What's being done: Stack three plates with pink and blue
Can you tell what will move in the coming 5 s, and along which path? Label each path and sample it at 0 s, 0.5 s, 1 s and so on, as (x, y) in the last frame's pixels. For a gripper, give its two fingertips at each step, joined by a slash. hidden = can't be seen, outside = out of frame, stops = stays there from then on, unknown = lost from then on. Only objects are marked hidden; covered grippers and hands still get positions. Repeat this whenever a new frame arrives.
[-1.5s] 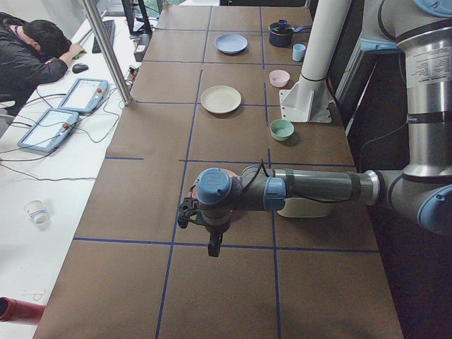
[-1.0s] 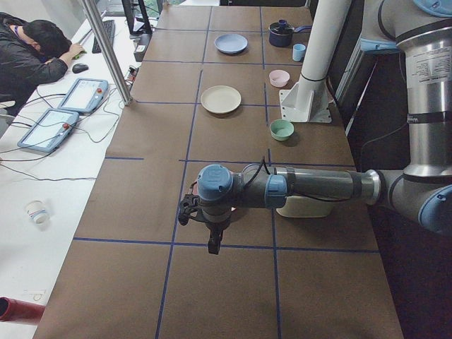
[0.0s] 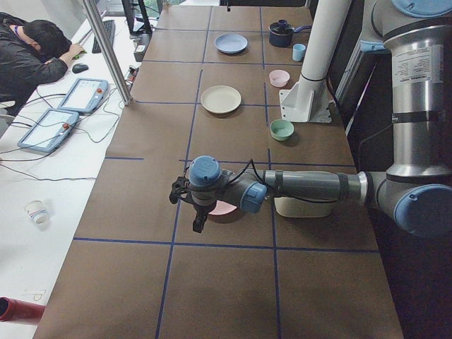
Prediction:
pink plate: (219, 193) (219, 193) (219, 193) (218, 178) (215, 150) (213, 121) (214, 103) (220, 97) stops
robot's left gripper: (200, 228)/(209, 206) (211, 230)/(213, 209) (218, 224)/(219, 212) (222, 213)/(222, 210) (215, 179)/(215, 178) (209, 136)/(209, 135) (217, 115)/(217, 114) (223, 110)/(223, 109) (224, 113)/(223, 106) (212, 130)/(214, 115) (204, 166)/(212, 150)

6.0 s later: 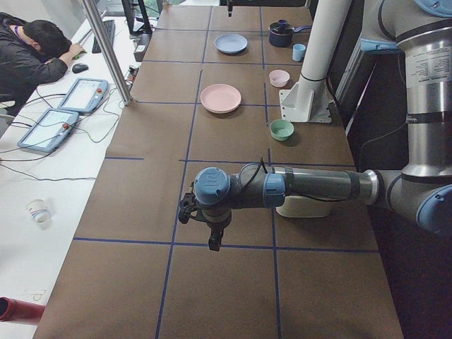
blue plate: (230, 43) (230, 43) (230, 43) (230, 43) (228, 44) (222, 56) (220, 76) (219, 90) (220, 93) stops
robot's right gripper: (230, 19)/(229, 14) (229, 34)/(230, 30) (229, 39)/(230, 36) (230, 40)/(230, 39) (230, 40)/(230, 39) (220, 46)/(220, 46) (223, 65)/(223, 65) (224, 82)/(224, 81) (224, 83)/(225, 82) (217, 73)/(220, 68) (207, 42)/(208, 36)

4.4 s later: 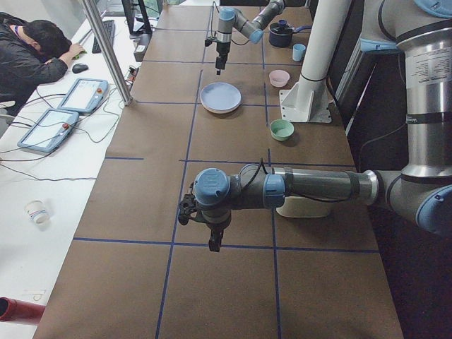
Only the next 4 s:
robot's left gripper: (218, 245)/(223, 219) (219, 248)/(224, 222) (219, 252)/(224, 226) (220, 253)/(225, 227) (221, 253)/(226, 227) (225, 255)/(229, 229) (225, 255)/(229, 229) (223, 253)/(228, 227) (221, 249)/(227, 223)
robot's right gripper: (218, 76)/(222, 71) (207, 46)/(208, 40) (218, 17)/(216, 11) (230, 9)/(229, 4) stops

